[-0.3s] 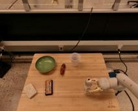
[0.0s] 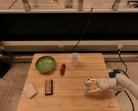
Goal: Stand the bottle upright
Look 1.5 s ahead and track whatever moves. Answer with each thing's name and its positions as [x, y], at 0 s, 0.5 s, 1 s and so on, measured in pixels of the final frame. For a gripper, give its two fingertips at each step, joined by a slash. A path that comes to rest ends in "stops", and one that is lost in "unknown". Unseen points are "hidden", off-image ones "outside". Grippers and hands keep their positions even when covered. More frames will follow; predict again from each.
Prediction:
robot's right gripper: [86, 87]/[86, 86] [87, 93]/[84, 82] [88, 97]/[84, 80] [89, 98]/[85, 81]

